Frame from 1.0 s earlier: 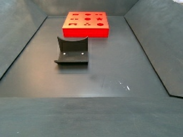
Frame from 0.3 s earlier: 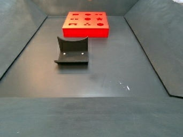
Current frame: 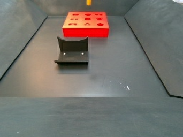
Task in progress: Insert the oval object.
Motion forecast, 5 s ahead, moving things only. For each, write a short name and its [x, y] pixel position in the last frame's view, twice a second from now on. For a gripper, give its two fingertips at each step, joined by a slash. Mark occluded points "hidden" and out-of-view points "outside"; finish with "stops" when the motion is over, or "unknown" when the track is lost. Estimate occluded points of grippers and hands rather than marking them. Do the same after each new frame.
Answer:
yellow oval peg: [89, 2] [89, 4] [90, 5] [90, 5] [90, 4] [88, 4] [85, 4] [87, 5] [88, 7] [88, 8] [88, 9]
robot gripper: outside outside outside outside outside outside outside outside [87, 3]/[87, 1] [88, 5]/[88, 3] [88, 9]/[88, 7]

